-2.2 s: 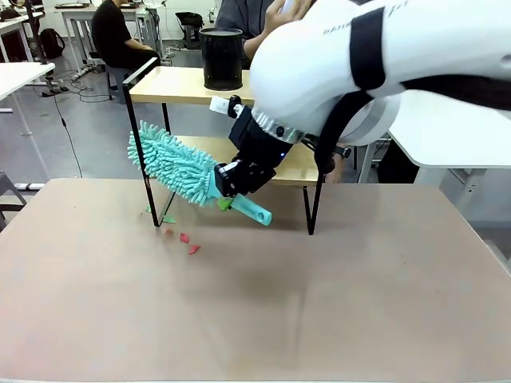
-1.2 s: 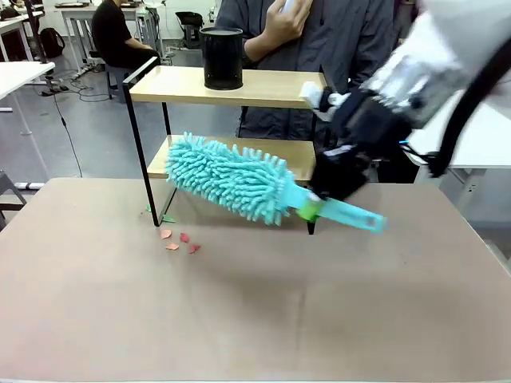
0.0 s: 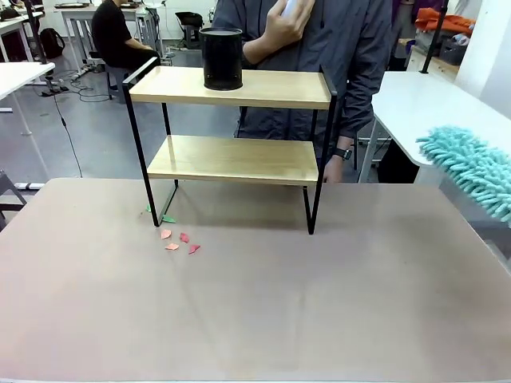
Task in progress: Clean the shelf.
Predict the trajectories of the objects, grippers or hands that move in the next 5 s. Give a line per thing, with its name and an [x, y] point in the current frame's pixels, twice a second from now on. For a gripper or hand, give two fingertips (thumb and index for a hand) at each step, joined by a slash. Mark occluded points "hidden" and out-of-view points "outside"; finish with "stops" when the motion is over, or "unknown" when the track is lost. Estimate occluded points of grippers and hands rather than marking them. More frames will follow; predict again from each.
turquoise microfiber duster: [492, 180] [486, 172] [485, 159] [486, 144] [479, 142] [438, 194] [397, 246] [372, 269] [358, 274] [344, 279] [341, 280]
white rectangular box: [291, 6] [291, 7] [285, 49] [279, 102] [274, 144] stops
hand on the left: [286, 0]/[304, 0] [285, 2]/[304, 0] [286, 42]/[291, 42] [287, 92]/[275, 95] [284, 133]/[260, 139] [264, 138]/[248, 145] [244, 143]/[236, 151] [236, 145]/[231, 154] stops
robot's left gripper: outside outside outside outside outside outside/[19, 128] [14, 169]/[83, 195] [121, 227]/[155, 246] [176, 280]/[200, 294] [194, 340]/[218, 348] [214, 353]/[220, 354]
robot's right gripper: outside outside outside outside outside outside outside [491, 288]/[498, 285] [467, 279]/[473, 276] [454, 273]/[460, 270] [455, 276]/[460, 273]

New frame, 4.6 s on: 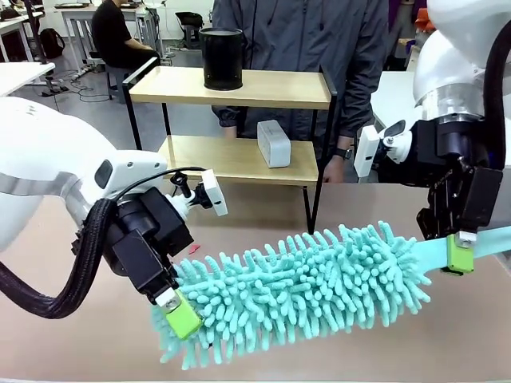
turquoise microfiber duster: [341, 280] [341, 280] [339, 278] [334, 272] [328, 267] [244, 204] [141, 126] [37, 49] [19, 84] [24, 128] [24, 129]
hand on the left: [236, 145]/[231, 154] [236, 145]/[230, 154] [236, 145]/[230, 154] [236, 145]/[230, 154] [236, 145]/[230, 154] [234, 146]/[228, 155] [231, 146]/[225, 155] [229, 147]/[223, 156] [207, 146]/[203, 156] [130, 129]/[133, 141] [67, 82]/[67, 97]
robot's left gripper: [194, 341]/[218, 348] [217, 353]/[218, 353] [222, 339]/[224, 340] [222, 338]/[224, 338] [216, 329]/[218, 330] [148, 319]/[154, 320] [87, 214]/[93, 216] outside outside [8, 156]/[10, 162] [6, 155]/[8, 160]
robot's right gripper: [455, 274]/[460, 272] [454, 276]/[460, 273] [454, 276]/[460, 273] [455, 279]/[460, 277] [448, 278]/[467, 268] outside outside outside outside stops

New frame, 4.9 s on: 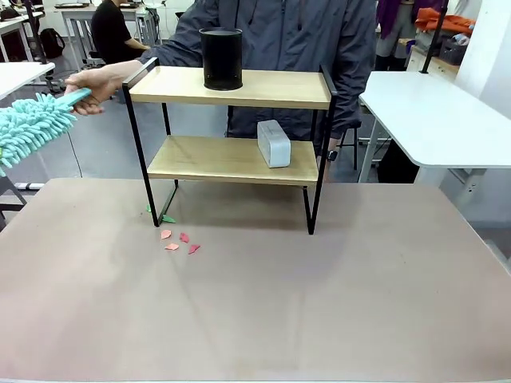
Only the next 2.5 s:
turquoise microfiber duster: [24, 129] [25, 128] [29, 120] [75, 75] [151, 28] [187, 37]
hand on the left: [66, 81]/[66, 97] [68, 85]/[69, 96] [73, 84]/[76, 92] [107, 73]/[111, 81] [163, 73]/[167, 80] [200, 95]/[206, 101]
hand on the right: [319, 178]/[322, 188] [315, 168]/[318, 179] [312, 161]/[316, 171] [311, 157]/[314, 167] [311, 155]/[314, 165] outside
robot's left gripper: [6, 155]/[8, 160] [7, 155]/[9, 161] outside/[4, 173] outside outside/[17, 178] [95, 165]/[111, 210]
robot's right gripper: outside outside outside outside [483, 205]/outside [349, 213]/[366, 187]

